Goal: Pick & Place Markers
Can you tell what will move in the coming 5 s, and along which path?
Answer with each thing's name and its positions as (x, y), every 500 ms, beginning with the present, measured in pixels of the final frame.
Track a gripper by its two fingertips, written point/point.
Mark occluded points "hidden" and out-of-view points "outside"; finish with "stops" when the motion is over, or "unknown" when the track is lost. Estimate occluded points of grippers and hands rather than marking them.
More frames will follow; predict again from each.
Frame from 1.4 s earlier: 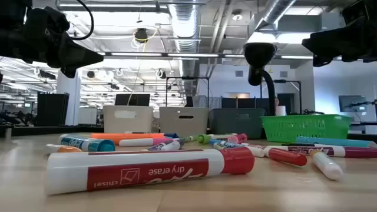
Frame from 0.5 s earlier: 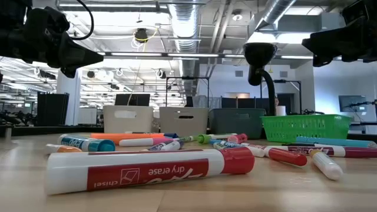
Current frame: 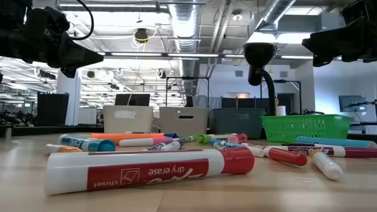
blue-capped marker: (152, 136) (152, 136) (152, 136) (152, 136) (152, 136) (152, 136) (152, 136) (152, 136) (152, 136) (155, 135) (157, 127)
robot's left gripper: (103, 59)/(103, 59) (103, 59)/(103, 59) (103, 58)/(103, 58) (105, 42)/(105, 42) (103, 21)/(103, 21) (111, 40)/(111, 39) (126, 59)/(125, 56) (140, 108)/(140, 107) (139, 134)/(139, 136) (135, 141)/(133, 142) (141, 128)/(140, 128)
robot's right gripper: (309, 40)/(302, 45) (309, 40)/(302, 45) (309, 40)/(302, 45) (309, 40)/(302, 45) (309, 40)/(302, 45) (309, 40)/(302, 45) (309, 40)/(302, 45) (309, 40)/(302, 45) (309, 34)/(301, 41) (310, 7)/(303, 15) (290, 5)/(284, 14)

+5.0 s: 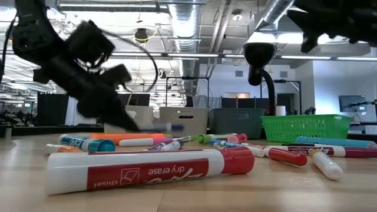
blue-capped marker: (157, 127) (148, 119) (140, 111) hidden hidden hidden hidden hidden hidden hidden hidden
thick green-capped marker: (217, 138) (217, 138) (217, 138) (217, 138) (217, 138) (217, 138) (217, 138) (217, 138) (217, 138) (193, 57) (178, 15)
pink highlighter: (237, 139) (237, 139) (237, 139) (237, 139) (237, 139) (237, 139) (238, 139) (238, 139) (250, 139) (273, 140) (275, 141)
robot's left gripper: (141, 128)/(140, 128) (136, 72)/(137, 72) (126, 105)/(129, 104) (132, 115)/(136, 115) (126, 120)/(131, 119) (134, 87)/(139, 85) (147, 58)/(147, 54) (149, 54)/(150, 50) (149, 54)/(150, 51) (149, 54)/(150, 50) (151, 47)/(151, 43)
robot's right gripper: (290, 5)/(284, 14) (235, 29)/(234, 37) (211, 35)/(214, 44) (210, 35)/(214, 42) (206, 22)/(209, 30) (200, 30)/(202, 38) (208, 85)/(205, 84) (222, 132)/(218, 130) (220, 145)/(218, 143) (176, 65)/(176, 66) outside

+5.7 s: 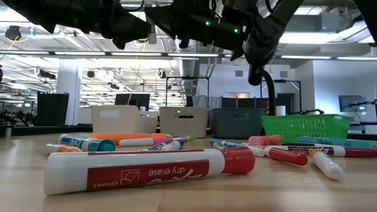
thick green-capped marker: (150, 20) (141, 18) (139, 29) (135, 68) (142, 100) (135, 108) hidden hidden hidden hidden hidden
pink highlighter: (265, 140) (280, 141) (274, 141) (268, 140) (277, 141) (272, 141) (268, 141) (269, 141) stops
robot's left gripper: (153, 34)/(151, 28) (153, 31)/(152, 27) (151, 41)/(150, 38) (131, 89)/(134, 88) (140, 117)/(143, 115) (130, 120)/(134, 119) (135, 112)/(139, 111) (137, 59)/(137, 55) (121, 61)/(116, 54) (136, 80)/(133, 73) (143, 80)/(142, 74)
robot's right gripper: (145, 11)/(147, 14) (136, 10)/(138, 14) (142, 17)/(146, 23) (197, 11)/(200, 21) (210, 11)/(209, 20) (216, 14)/(214, 23) (217, 11)/(216, 21) (233, 0)/(231, 10) (229, 37)/(226, 43) (244, 10)/(234, 19) (272, 50)/(243, 62)

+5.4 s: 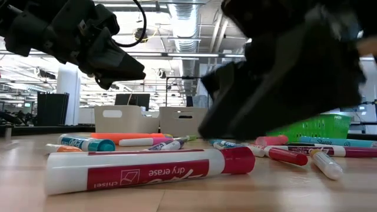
red chisel dry erase marker: (150, 169) (148, 151) (154, 62) (161, 80) (164, 88) (164, 88) (162, 84) (146, 69) (132, 86) (133, 100) hidden
robot's left gripper: (145, 76)/(144, 70) (147, 70)/(145, 63) (148, 68)/(146, 61) (157, 80)/(156, 72) (155, 100)/(155, 96) (156, 94)/(156, 92) (157, 91)/(157, 89) (148, 72)/(150, 71) (130, 94)/(133, 93) (131, 110)/(135, 110) (129, 120)/(133, 120)
robot's right gripper: (239, 134)/(210, 136) (217, 167)/(209, 166) (178, 59)/(176, 59) (182, 100)/(181, 98) (175, 90)/(174, 89) (175, 91)/(175, 90) (177, 89)/(177, 87) (197, 58)/(200, 50) (202, 53)/(205, 46) (202, 57)/(205, 50) (202, 57)/(204, 51)

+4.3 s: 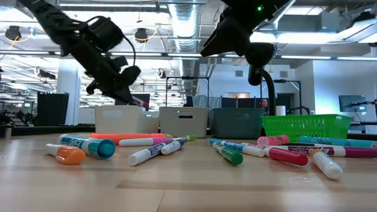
thin lime green marker: (184, 140) (184, 140) (184, 140) (184, 140) (184, 140) (184, 140) (196, 140) (196, 140) (193, 140) stops
robot's left gripper: (128, 102)/(131, 102) (130, 121)/(133, 121) (129, 121)/(134, 121) (140, 92)/(146, 91) (142, 88)/(144, 86) (143, 87)/(144, 84) stops
robot's right gripper: (202, 55)/(205, 48) (202, 58)/(205, 51) (198, 56)/(199, 52) (202, 72)/(199, 71) (191, 117)/(187, 112) (187, 141)/(181, 135) (195, 144)/(194, 143) (199, 110)/(198, 110) (225, 73)/(227, 73) (212, 103)/(214, 103) (193, 120)/(204, 123)

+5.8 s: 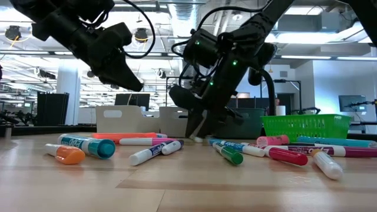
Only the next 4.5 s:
thin lime green marker: (195, 138) (203, 138) (215, 113) (233, 82) hidden hidden hidden hidden hidden hidden
robot's right gripper: (188, 138)/(197, 140) (197, 140)/(198, 140) (206, 109)/(207, 109) (228, 90)/(229, 90) (236, 124)/(236, 124) (232, 92)/(233, 92) (238, 67)/(241, 70) (236, 101)/(240, 106) (225, 129)/(229, 133) (222, 144)/(225, 144)

